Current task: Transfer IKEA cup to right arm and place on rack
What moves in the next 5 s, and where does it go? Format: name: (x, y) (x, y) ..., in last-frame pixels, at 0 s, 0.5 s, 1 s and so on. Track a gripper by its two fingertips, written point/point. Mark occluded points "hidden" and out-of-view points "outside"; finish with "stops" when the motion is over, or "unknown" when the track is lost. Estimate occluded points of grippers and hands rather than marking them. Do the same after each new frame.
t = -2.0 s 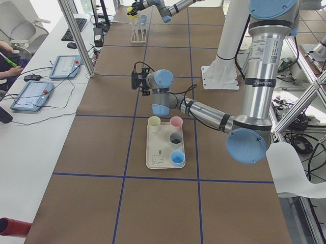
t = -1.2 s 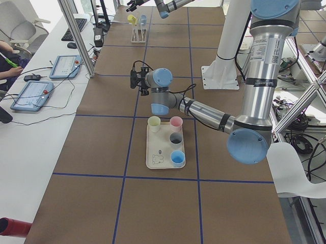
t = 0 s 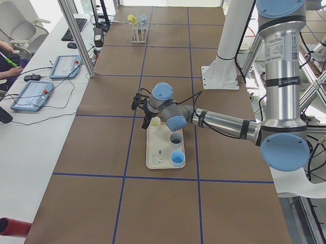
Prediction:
cream cup: (155, 125) (155, 125) (154, 125) (152, 121) (146, 112) (140, 98) (133, 75) (126, 51) (129, 45) (132, 39) (135, 33)
robot's left gripper: (146, 127)/(150, 113) (153, 131)/(158, 118) (153, 133)/(157, 123) (154, 129)/(155, 128) (150, 119)/(150, 118) (133, 97)/(133, 97) (129, 74)/(129, 74) (131, 59)/(131, 58) (131, 48)/(131, 48) (136, 44)/(136, 43) (140, 38)/(140, 38)
robot's right gripper: (132, 1)/(134, 2) (135, 2)/(137, 5) (135, 2)/(137, 5) (135, 2)/(137, 5) (135, 1)/(137, 5) (135, 5)/(137, 9) (134, 14)/(137, 18) (137, 21)/(140, 29) (138, 20)/(141, 30) stops

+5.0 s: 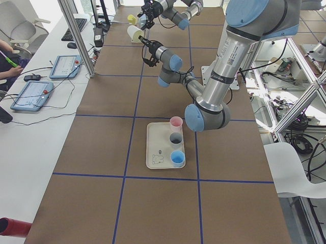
cream cup: (135, 34) (137, 32) (139, 31) (141, 29) (143, 29) (144, 28) (145, 28) (145, 28) (145, 26) (141, 21) (139, 16)
robot's left gripper: (140, 38)/(140, 38) (141, 36)/(140, 36) (143, 36)/(143, 36) (146, 34)/(145, 33) (148, 32)/(148, 32) (149, 32)/(148, 31) (150, 32)/(149, 31) (150, 31)/(149, 31) (151, 30)/(150, 30) (155, 33)/(148, 27) (156, 36)/(150, 27)
robot's right gripper: (139, 19)/(142, 30) (139, 21)/(143, 32) (139, 22)/(143, 33) (139, 22)/(143, 33) (139, 22)/(143, 33) (139, 22)/(143, 33) (139, 22)/(143, 33) (139, 24)/(142, 33) (139, 25)/(141, 32) (135, 19)/(137, 27) (130, 12)/(132, 19)

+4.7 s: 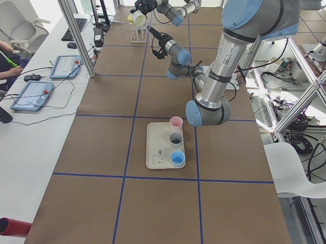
robot's left gripper: (155, 34)/(148, 27) (157, 37)/(151, 28) (157, 48)/(153, 36) (156, 57)/(153, 43) (152, 76)/(150, 61) (152, 81)/(150, 65) stops
robot's right gripper: (132, 16)/(135, 24) (130, 12)/(132, 18) (134, 10)/(135, 12) (137, 10)/(138, 7) (139, 11)/(140, 7) (139, 14)/(140, 10) (137, 16)/(138, 12) (136, 18)/(137, 13) (136, 18)/(137, 14) (137, 19)/(138, 15) (137, 21)/(138, 17)

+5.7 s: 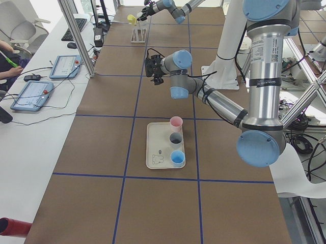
robot's left gripper: (152, 80)/(150, 65) (152, 80)/(150, 64) (153, 80)/(151, 65) (149, 100)/(150, 84) (159, 131)/(165, 117) (163, 155)/(170, 141) (165, 166)/(171, 152) (167, 171)/(173, 157) (168, 173)/(174, 159) (170, 172)/(176, 158) (172, 169)/(178, 156)
robot's right gripper: (138, 21)/(139, 16) (138, 21)/(139, 15) (138, 19)/(139, 12) (139, 16)/(139, 11) (142, 16)/(142, 15) (145, 15)/(146, 18) (145, 15)/(147, 19) (145, 16)/(147, 19) (146, 18)/(148, 21) stops

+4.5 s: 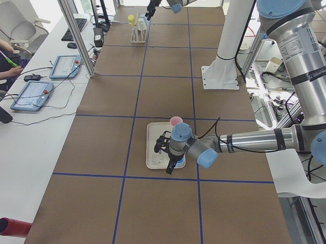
blue cup: (177, 158) (177, 158) (177, 158) (175, 157) (173, 156) (154, 144) (140, 126) (133, 101) (126, 76) (129, 64) (134, 54)
robot's left gripper: (170, 171)/(176, 158) (172, 168)/(178, 157) (175, 164)/(177, 159) (176, 163)/(177, 160) (173, 161)/(173, 161) (154, 155)/(154, 154) (139, 130)/(139, 130) (133, 104)/(133, 104) (131, 84)/(130, 84) (134, 67)/(134, 66) (140, 52)/(140, 52)
robot's right gripper: (147, 18)/(148, 22) (147, 18)/(149, 22) (147, 18)/(149, 21) (147, 18)/(148, 21) (147, 17)/(148, 21) (147, 18)/(148, 22) (145, 22)/(147, 27) (144, 24)/(147, 32) (142, 24)/(146, 33) stops

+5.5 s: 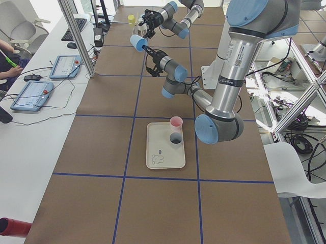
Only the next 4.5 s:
blue cup: (139, 43) (141, 41) (143, 39) (145, 37) (147, 36) (148, 35) (146, 33) (143, 30) (137, 27) (127, 23)
robot's left gripper: (144, 46)/(144, 46) (144, 45)/(144, 45) (147, 44)/(147, 43) (150, 41)/(150, 41) (152, 41)/(152, 41) (152, 39)/(152, 39) (154, 39)/(153, 38) (157, 40)/(151, 33) (158, 43)/(154, 33) (160, 55)/(157, 42)
robot's right gripper: (140, 28)/(143, 39) (141, 29)/(144, 41) (142, 31)/(145, 42) (143, 31)/(145, 42) (143, 31)/(145, 42) (143, 31)/(145, 42) (142, 33)/(144, 41) (139, 30)/(141, 38) (131, 23)/(133, 31) (122, 21)/(124, 27)

